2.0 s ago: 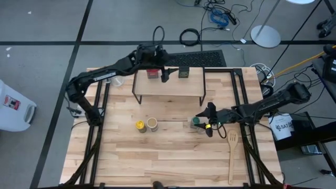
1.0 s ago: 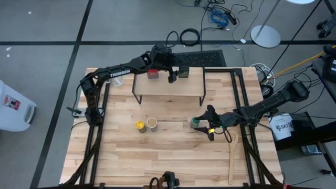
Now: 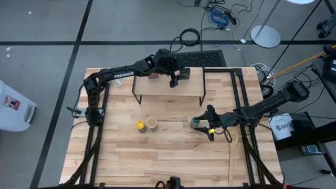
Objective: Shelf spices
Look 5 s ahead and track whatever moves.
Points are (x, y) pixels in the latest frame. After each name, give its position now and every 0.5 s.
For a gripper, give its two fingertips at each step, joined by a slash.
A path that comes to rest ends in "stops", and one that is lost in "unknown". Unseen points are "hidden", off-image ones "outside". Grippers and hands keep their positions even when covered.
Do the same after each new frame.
dark green spice tin: (184, 74) (185, 74) (184, 80) (182, 95) (182, 117) (185, 126) (184, 124) (186, 122) stops
robot's left gripper: (184, 69)/(185, 77) (184, 71)/(185, 76) (185, 72)/(185, 77) (182, 89)/(181, 95) (182, 112)/(181, 118) (185, 121)/(184, 127) (185, 120)/(184, 126) (186, 117)/(186, 123) (186, 118)/(186, 124) (186, 117)/(186, 125) (182, 109)/(182, 117)
robot's right gripper: (194, 128)/(195, 119) (194, 128)/(195, 120) (194, 127)/(194, 118) (193, 129)/(194, 120) (198, 127)/(199, 119) (200, 124)/(202, 117) stops

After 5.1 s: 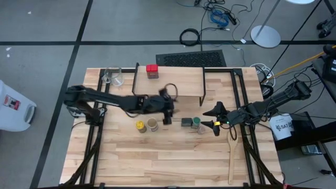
red-lidded spice tin: (152, 71) (152, 71) (152, 71) (152, 71) (152, 72) (154, 73) (158, 86) (166, 108) (173, 122) (176, 117) (177, 113)
robot's left gripper: (178, 100)/(179, 109) (154, 64)/(157, 75) (152, 63)/(155, 74) (152, 63)/(155, 74) (152, 65)/(154, 75) (153, 67)/(155, 75) (158, 74)/(159, 82) (167, 105)/(166, 114) (174, 117)/(174, 126) (177, 110)/(177, 118) (180, 108)/(180, 116)

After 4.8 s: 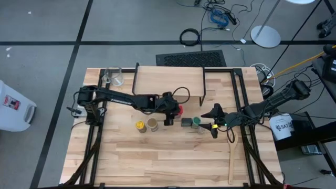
red-lidded spice tin: (177, 112) (178, 115) (178, 118) (176, 120) stops
robot's left gripper: (177, 106)/(178, 114) (180, 111)/(180, 119) (178, 113)/(177, 120) (176, 117)/(176, 125) (175, 116)/(174, 126) (175, 116)/(174, 128) (172, 112)/(171, 124) (172, 112)/(171, 124) (172, 112)/(171, 124) (170, 112)/(169, 124) (159, 108)/(161, 121)
robot's right gripper: (199, 124)/(201, 116) (199, 124)/(201, 116) (199, 124)/(201, 116) (199, 125)/(201, 117) (193, 129)/(193, 119) (188, 130)/(187, 120) (184, 128)/(183, 120) (184, 128)/(184, 121) (181, 127)/(181, 119) (183, 128)/(184, 120) (191, 132)/(192, 124)

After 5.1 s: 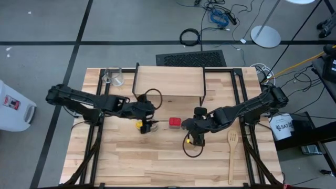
robot's left gripper: (156, 109)/(158, 121) (149, 121)/(149, 134) (148, 119)/(149, 132) (147, 119)/(149, 131) (141, 114)/(144, 126) (141, 111)/(145, 122) (145, 112)/(148, 123) (148, 117)/(150, 129) (149, 119)/(150, 130) (149, 118)/(149, 130) (147, 115)/(147, 126)
robot's right gripper: (191, 133)/(192, 125) (194, 136)/(195, 127) (196, 131)/(197, 122) (190, 130)/(190, 121) (181, 125)/(181, 116) (176, 122)/(177, 113) (177, 127)/(177, 118) (178, 129)/(178, 120) stops

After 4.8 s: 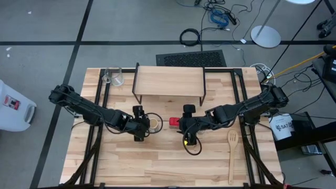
tan-lidded spice jar: (153, 125) (154, 125) (154, 124) (155, 124) (156, 123) (157, 121) stops
robot's left gripper: (148, 116)/(148, 128) (149, 118)/(150, 130) (150, 118)/(153, 129) (150, 119)/(152, 131) (150, 114)/(151, 126) (148, 110)/(150, 121) (147, 111)/(149, 123) (145, 115)/(148, 127) (141, 113)/(145, 125) (136, 111)/(141, 122) (136, 111)/(141, 122)
robot's right gripper: (177, 131)/(177, 122) (177, 131)/(177, 122) (177, 131)/(177, 122) (176, 131)/(176, 122) (176, 131)/(176, 122) (174, 129)/(174, 121) (162, 126)/(163, 117) (160, 127)/(159, 114) (158, 125)/(156, 113) (157, 127)/(155, 115) (157, 126)/(155, 117)

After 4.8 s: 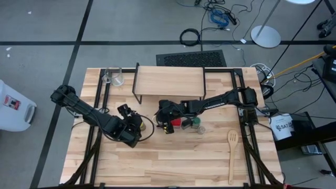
tan-lidded spice jar: (158, 121) (159, 119) (159, 118) (163, 107) (175, 85) (187, 75) (193, 74) (197, 74) stops
robot's left gripper: (136, 111)/(141, 122) (136, 111)/(141, 122) (136, 111)/(141, 122) (124, 106)/(132, 115) (125, 108)/(133, 117) (126, 108)/(134, 117) (126, 107)/(134, 117) (129, 103)/(137, 113) (133, 104)/(141, 114) stops
robot's right gripper: (157, 126)/(155, 115) (157, 126)/(155, 117) (154, 125)/(153, 115) (157, 112)/(156, 101) (168, 86)/(169, 77) (186, 73)/(188, 64) (190, 75)/(193, 67) (195, 75)/(199, 68) stops

